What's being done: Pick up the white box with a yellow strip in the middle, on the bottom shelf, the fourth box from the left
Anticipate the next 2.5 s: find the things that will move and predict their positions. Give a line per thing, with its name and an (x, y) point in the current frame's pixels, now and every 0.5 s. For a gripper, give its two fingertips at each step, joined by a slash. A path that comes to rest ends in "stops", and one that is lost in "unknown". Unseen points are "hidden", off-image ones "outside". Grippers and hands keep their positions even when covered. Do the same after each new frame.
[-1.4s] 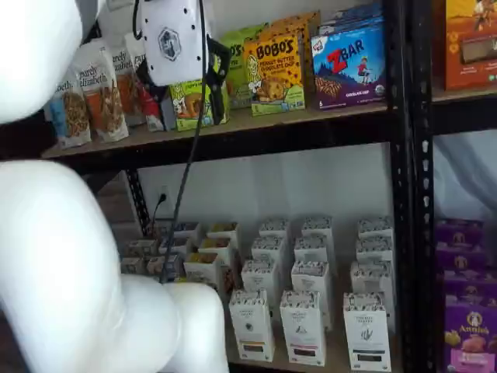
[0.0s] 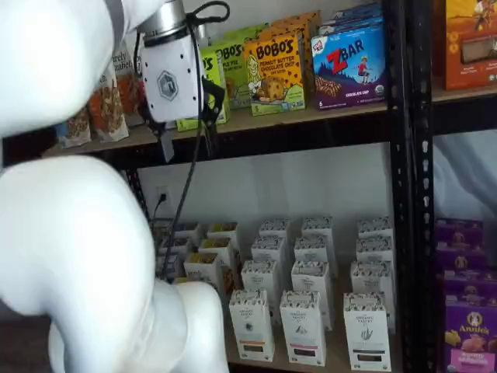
gripper: (171, 150)/(212, 145) (174, 167)/(214, 162) (180, 183)/(216, 179) (181, 210)/(216, 208) (194, 226)/(226, 225) (205, 245)/(235, 246)

